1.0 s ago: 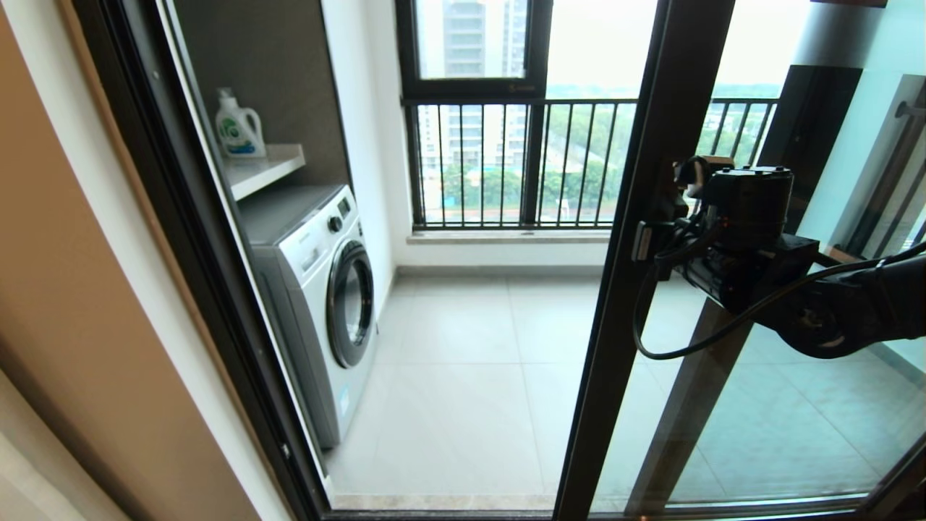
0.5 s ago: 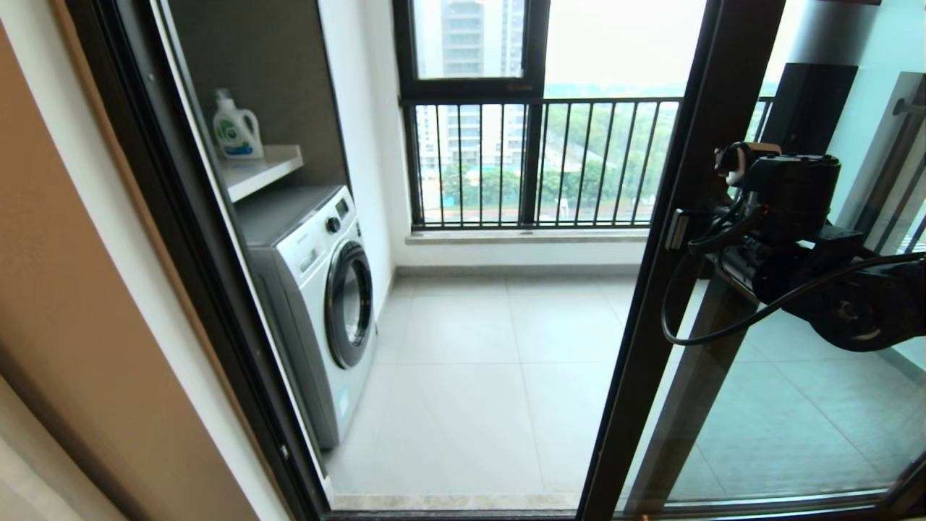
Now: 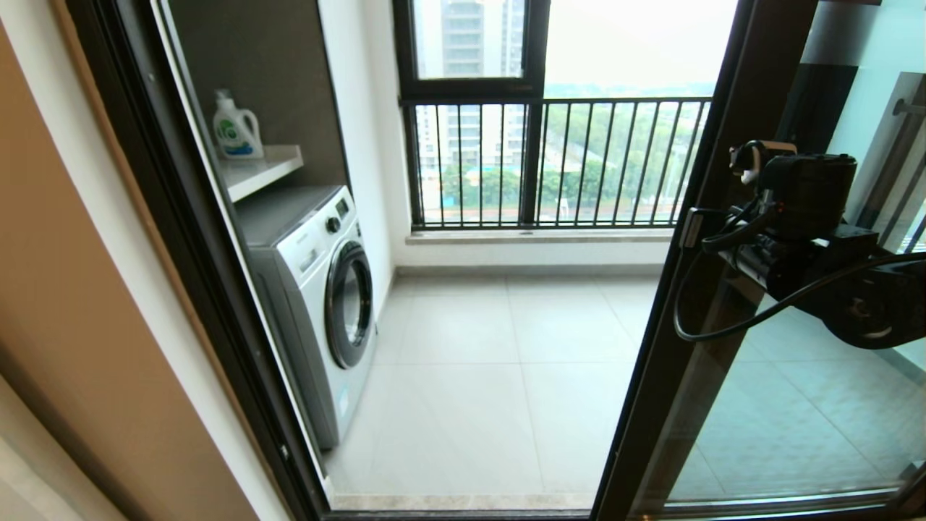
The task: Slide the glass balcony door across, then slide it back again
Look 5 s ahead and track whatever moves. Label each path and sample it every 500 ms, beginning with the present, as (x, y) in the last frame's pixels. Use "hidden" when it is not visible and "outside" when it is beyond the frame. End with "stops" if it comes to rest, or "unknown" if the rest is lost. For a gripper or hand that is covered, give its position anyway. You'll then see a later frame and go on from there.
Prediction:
black-framed sliding glass door: (789, 282) (794, 285) (798, 286) (803, 288) (808, 291) stops
robot's right gripper: (719, 221) (751, 224) (778, 226) (795, 226) (807, 226) (826, 229) (829, 230) (828, 229) (820, 199) (873, 208) outside

